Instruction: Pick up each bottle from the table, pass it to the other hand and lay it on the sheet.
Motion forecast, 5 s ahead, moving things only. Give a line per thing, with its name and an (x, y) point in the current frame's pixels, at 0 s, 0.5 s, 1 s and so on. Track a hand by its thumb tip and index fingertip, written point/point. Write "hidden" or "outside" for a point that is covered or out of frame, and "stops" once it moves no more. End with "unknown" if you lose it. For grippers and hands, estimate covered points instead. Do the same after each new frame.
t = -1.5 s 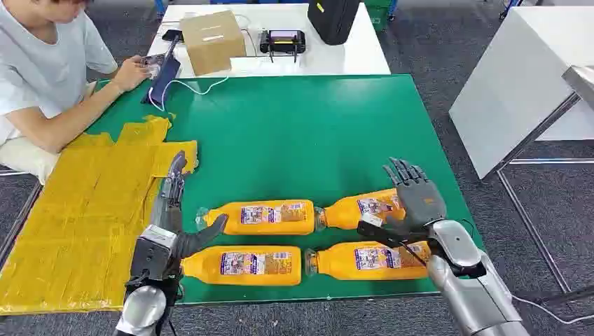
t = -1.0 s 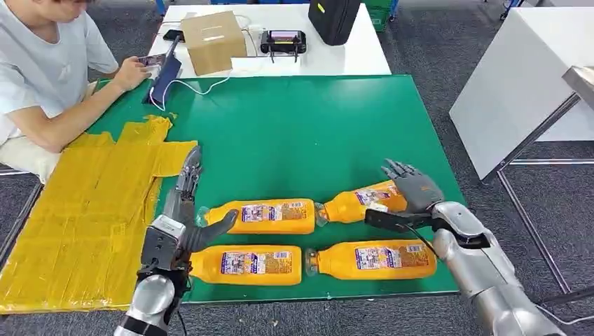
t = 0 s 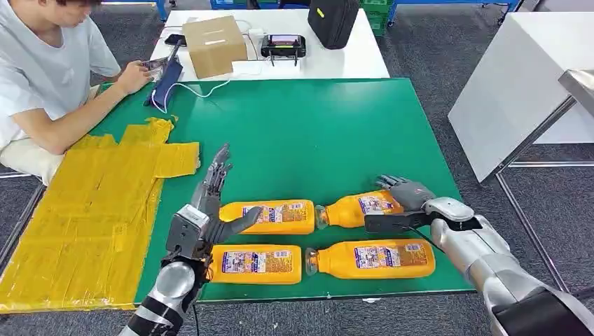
orange detergent bottle: (369, 208) (375, 202) (381, 196) (394, 167) (381, 137) (343, 147) (290, 169) (252, 187) stops
left robot hand: (260, 209)/(227, 145) (258, 210)/(225, 147) (257, 212)/(223, 149) (246, 220)/(210, 159) (244, 221)/(207, 162) (251, 215)/(217, 151) (258, 214)/(229, 146) (266, 216)/(244, 142) (271, 212)/(252, 142) (274, 209)/(258, 147) (274, 206)/(261, 155)
right robot hand: (382, 219)/(376, 183) (383, 216)/(383, 181) (384, 213)/(391, 180) (402, 193)/(411, 153) (377, 173)/(407, 131) (336, 183)/(366, 143) (293, 203)/(312, 158) (267, 221)/(275, 176) stops

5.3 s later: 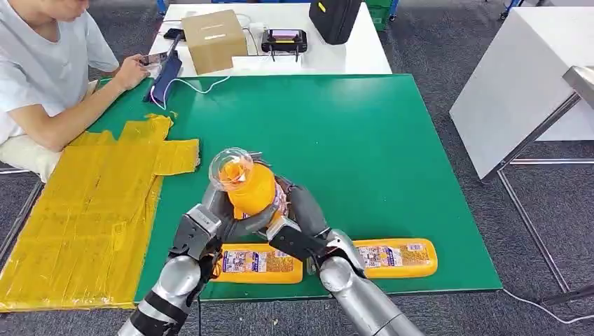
orange detergent bottle: (250, 187) (179, 139) (146, 165) (135, 184) (139, 198) (141, 205) (141, 206) (141, 206) (141, 206) (141, 206) (142, 188)
orange detergent bottle: (259, 216) (259, 216) (259, 216) (261, 216) (264, 215) (265, 214) (265, 214) (265, 214) (265, 214) (264, 213) (269, 202)
left robot hand: (275, 206)/(262, 155) (200, 158)/(163, 117) (171, 180)/(165, 140) (162, 194)/(167, 155) (167, 203)/(169, 165) (178, 198)/(159, 154) (197, 182)/(151, 131) (216, 167)/(171, 109) (223, 160)/(176, 100) (231, 153)/(181, 92) (230, 150)/(179, 90)
right robot hand: (266, 224)/(277, 176) (309, 208)/(368, 132) (310, 215)/(372, 134) (303, 221)/(354, 141) (292, 226)/(323, 149) (293, 220)/(301, 153) (293, 213)/(285, 155) (280, 219)/(270, 166) (279, 222)/(272, 176) (278, 224)/(274, 185) (283, 219)/(282, 183)
human hand on the left: (140, 57)/(149, 65) (140, 57)/(148, 65) (140, 57)/(148, 64) (141, 57)/(149, 64) (142, 57)/(150, 64) (142, 57)/(150, 64) (142, 57)/(150, 64) (147, 58)/(158, 58) (140, 83)/(153, 81) (134, 108)/(148, 103) (130, 117)/(147, 114)

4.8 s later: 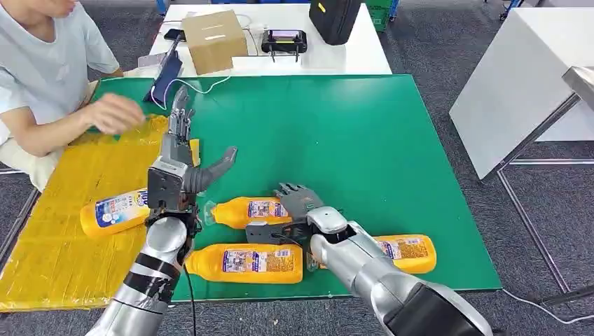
orange detergent bottle: (141, 206) (143, 162) (144, 117) (152, 81) (173, 78) (178, 76) stops
orange detergent bottle: (264, 213) (277, 187) (290, 162) (314, 137) (304, 144) (237, 181) (207, 202) (206, 206) (209, 207) (215, 202) (190, 200)
left robot hand: (235, 149)/(184, 87) (224, 153)/(173, 94) (213, 158)/(162, 101) (209, 171)/(165, 115) (227, 206)/(208, 139) (229, 223)/(225, 146) (226, 228)/(225, 149) (226, 228)/(222, 158) (232, 226)/(219, 177) (240, 224)/(227, 174) (214, 217)/(207, 173)
right robot hand: (278, 226)/(275, 191) (291, 209)/(294, 171) (304, 193)/(313, 151) (322, 178)/(343, 132) (308, 188)/(334, 138) (257, 223)/(266, 169) (231, 240)/(231, 187) (226, 243)/(225, 191) (227, 243)/(229, 192) (232, 247)/(236, 178) (249, 231)/(268, 163)
human hand on the left: (130, 123)/(145, 117) (130, 108)/(150, 108) (130, 93)/(156, 100) (137, 80)/(166, 92) (161, 83)/(185, 93) (146, 75)/(162, 73) (132, 62)/(142, 60) (133, 56)/(143, 62) (139, 58)/(151, 58) stops

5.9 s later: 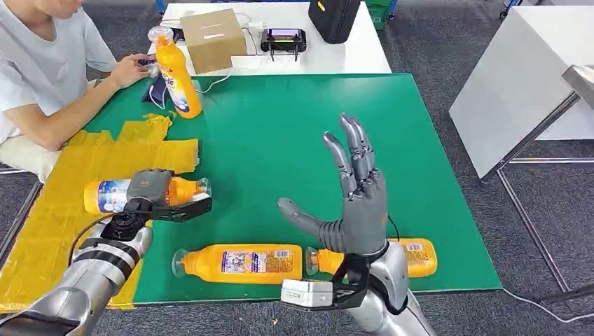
orange detergent bottle: (146, 195) (146, 197) (146, 199) (146, 195) (144, 156) (143, 89) (160, 92) (169, 94) stops
orange detergent bottle: (241, 265) (241, 265) (241, 265) (241, 265) (241, 265) (241, 263) (241, 254) (242, 246) (242, 240) (247, 232) (258, 219)
left robot hand: (167, 205)/(171, 173) (173, 197)/(163, 155) (172, 184)/(137, 135) (170, 171)/(109, 117) (177, 171)/(113, 112) (178, 172)/(115, 114) (182, 175)/(123, 116) (188, 177)/(131, 116) (198, 178)/(144, 114) (208, 178)/(159, 112) (213, 181)/(166, 114)
right robot hand: (280, 202)/(327, 136) (266, 231)/(277, 165) (257, 256)/(243, 194) (257, 279)/(232, 224) (257, 294)/(225, 247) (259, 290)/(228, 245) (266, 275)/(238, 228) (272, 262)/(249, 214) (275, 254)/(256, 210) (279, 246)/(261, 211) (287, 235)/(271, 200)
human hand on the left: (139, 58)/(151, 58) (139, 58)/(151, 58) (136, 86)/(149, 84) (129, 147)/(149, 140) (126, 145)/(155, 147) (122, 82)/(151, 99) (119, 74)/(138, 74) (125, 65)/(136, 61) (135, 58)/(146, 65) stops

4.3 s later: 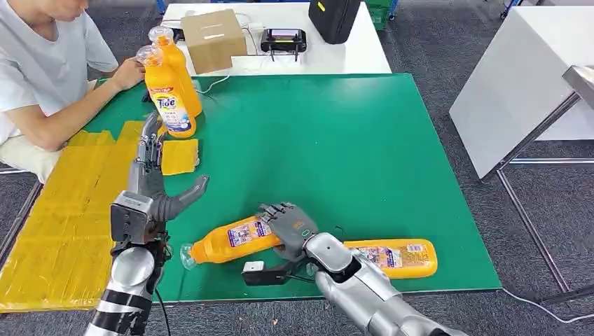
orange detergent bottle: (242, 238) (254, 224) (265, 211) (290, 181) (315, 152) (286, 160) (243, 178) (231, 186) (226, 185) (215, 181) (203, 164)
left robot hand: (206, 177)/(156, 111) (211, 180)/(163, 113) (216, 182)/(171, 115) (228, 196)/(194, 126) (239, 211)/(217, 138) (244, 212)/(230, 141) (248, 211)/(240, 142) (247, 203)/(242, 145) (245, 197)/(237, 152) (237, 189)/(223, 149) (222, 180)/(205, 139)
right robot hand: (276, 250)/(257, 215) (284, 239)/(267, 205) (291, 229)/(278, 194) (308, 211)/(311, 173) (325, 192)/(344, 153) (298, 202)/(316, 160) (261, 219)/(272, 174) (249, 226)/(255, 182) (245, 225)/(251, 184) (252, 227)/(269, 169) (272, 217)/(307, 145)

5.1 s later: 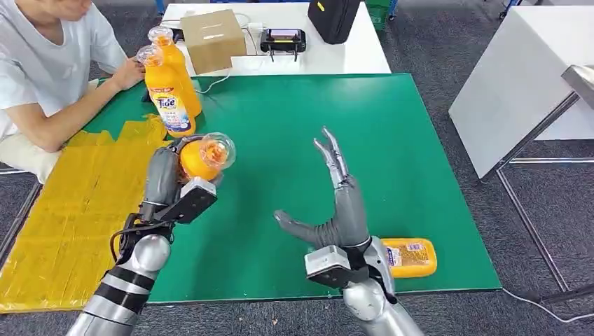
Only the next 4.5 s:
orange detergent bottle: (201, 160) (176, 173) (155, 193) (150, 197) (151, 196) (153, 194) (151, 181) (128, 126) (106, 71) (129, 85)
left robot hand: (219, 178)/(201, 137) (197, 188)/(202, 149) (180, 205)/(184, 171) (176, 209)/(181, 172) (175, 205)/(171, 164) (173, 198)/(154, 152) (173, 193)/(139, 144) (177, 196)/(136, 149) (182, 200)/(132, 153) (183, 198)/(132, 151)
right robot hand: (277, 214)/(315, 140) (287, 211)/(342, 130) (280, 218)/(328, 133) (275, 220)/(320, 136) (276, 236)/(303, 157) (279, 261)/(281, 192) (287, 279)/(270, 217) (318, 266)/(308, 208) (349, 252)/(346, 199) (347, 260)/(350, 203)
human hand on the left: (136, 58)/(147, 65) (136, 58)/(147, 65) (137, 59)/(147, 66) (118, 49)/(125, 41) (106, 80)/(116, 67) (103, 140)/(119, 131) (99, 175)/(121, 170) (90, 114)/(119, 113) (82, 53)/(117, 55) (100, 50)/(122, 45)

